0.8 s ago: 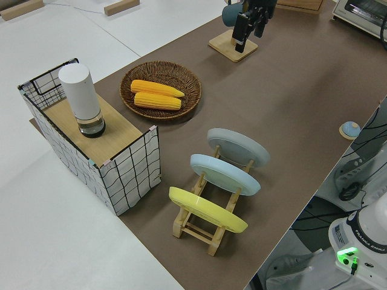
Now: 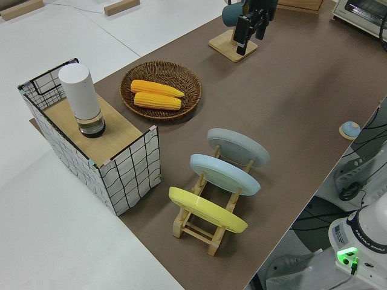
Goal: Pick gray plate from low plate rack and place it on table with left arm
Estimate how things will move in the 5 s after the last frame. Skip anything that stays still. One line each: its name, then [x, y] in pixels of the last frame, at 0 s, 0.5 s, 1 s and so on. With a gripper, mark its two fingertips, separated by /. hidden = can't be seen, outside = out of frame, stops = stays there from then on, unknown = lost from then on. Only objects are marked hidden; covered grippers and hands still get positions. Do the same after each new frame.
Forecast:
gray plate: [238, 148] [238, 148] [238, 148] [238, 148] [238, 148] [238, 147] [238, 146] [237, 145] [243, 133] [250, 117] [257, 103]
black robot gripper: [241, 53]/[259, 38] [233, 68]/[251, 56] [225, 83]/[242, 73] [220, 101]/[237, 93] [225, 135]/[240, 121] [228, 147]/[240, 133] [230, 145]/[238, 136] [232, 143]/[236, 138] [239, 129]/[242, 125] [247, 113]/[250, 109] [254, 100]/[257, 96]

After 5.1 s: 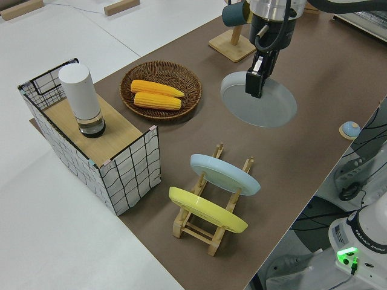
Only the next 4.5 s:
gray plate: [259, 99] [270, 87] [278, 78] [277, 79] [269, 88] [267, 95] [259, 110] stops
black robot gripper: [256, 96]/[259, 92] [262, 85]/[266, 83] [267, 78]/[272, 76] [265, 81]/[270, 78] [258, 90]/[263, 88] [257, 96]/[262, 94] [253, 105]/[265, 88] [242, 87]/[258, 70] [232, 64]/[251, 49] [231, 45]/[250, 31]

